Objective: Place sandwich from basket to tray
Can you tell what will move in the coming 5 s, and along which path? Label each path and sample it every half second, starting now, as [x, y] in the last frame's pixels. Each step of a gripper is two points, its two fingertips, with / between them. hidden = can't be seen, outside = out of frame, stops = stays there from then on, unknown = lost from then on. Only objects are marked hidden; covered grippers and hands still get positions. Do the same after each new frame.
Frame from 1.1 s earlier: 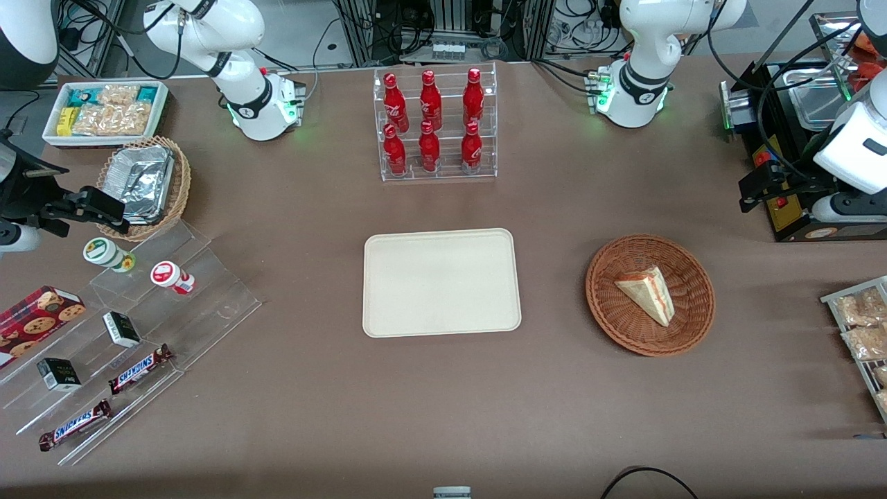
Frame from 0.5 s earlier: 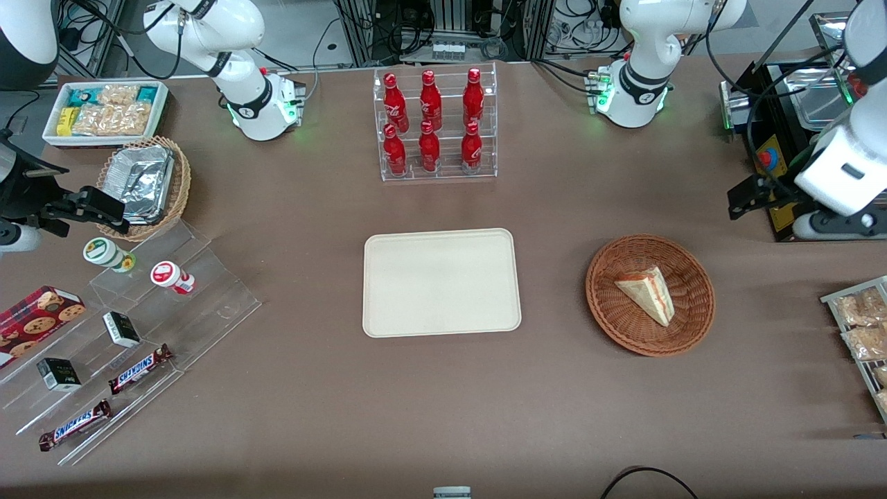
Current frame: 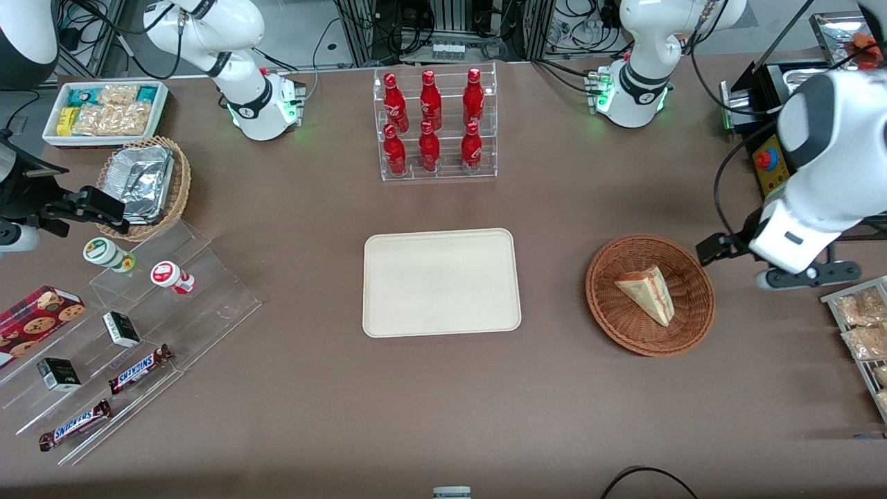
triangular sandwich: [647, 294] [647, 294] [647, 294] [647, 294] [647, 294] [647, 294] [647, 300] [648, 315] [572, 306] [505, 292] [458, 282]
gripper: [703, 262]/[752, 256] [677, 283]/[713, 265] [654, 283]/[685, 262] [646, 286]/[676, 266] [640, 290]/[668, 270] [642, 287]/[657, 276] [648, 289]/[653, 285] [645, 298]/[650, 295] [560, 284]/[566, 282] [498, 267]/[505, 266] [454, 265]/[460, 265]

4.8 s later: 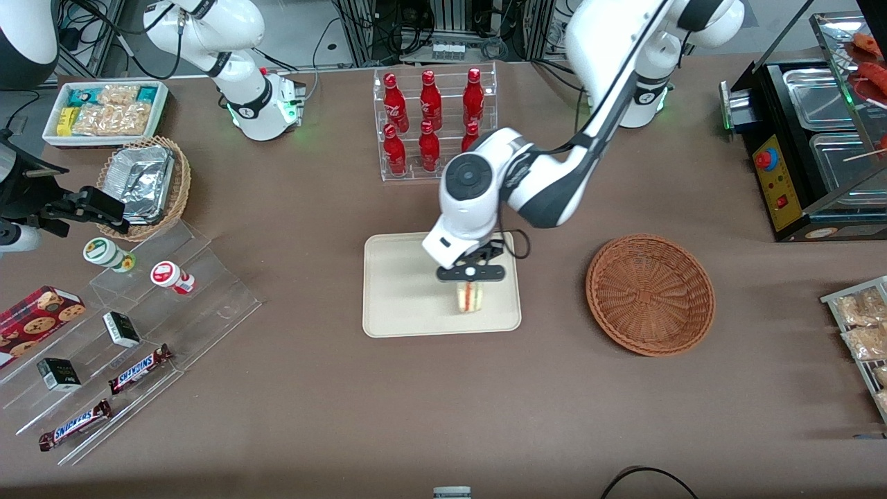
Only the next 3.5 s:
triangular sandwich: [468, 284] [445, 280] stops
gripper: [469, 264]/[476, 263] [446, 264]/[452, 264] [443, 261]/[449, 261] [433, 262]/[457, 260] [435, 268]/[476, 263] [532, 259]/[581, 248] [627, 238]/[681, 232] [704, 215]/[760, 215]

